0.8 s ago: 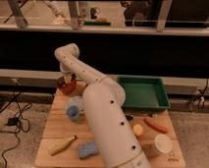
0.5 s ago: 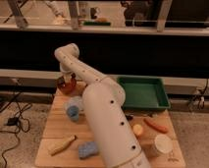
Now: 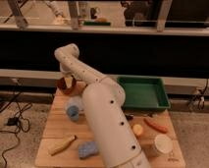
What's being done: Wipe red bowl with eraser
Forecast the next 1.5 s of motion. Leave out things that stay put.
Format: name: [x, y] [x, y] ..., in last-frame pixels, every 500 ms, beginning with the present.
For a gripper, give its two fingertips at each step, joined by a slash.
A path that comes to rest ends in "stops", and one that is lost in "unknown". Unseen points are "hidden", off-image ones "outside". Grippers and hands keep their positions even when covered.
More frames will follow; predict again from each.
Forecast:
robot gripper: [69, 87]/[70, 82] [69, 87]/[70, 82] [69, 87]/[70, 81] [68, 85]/[70, 77]

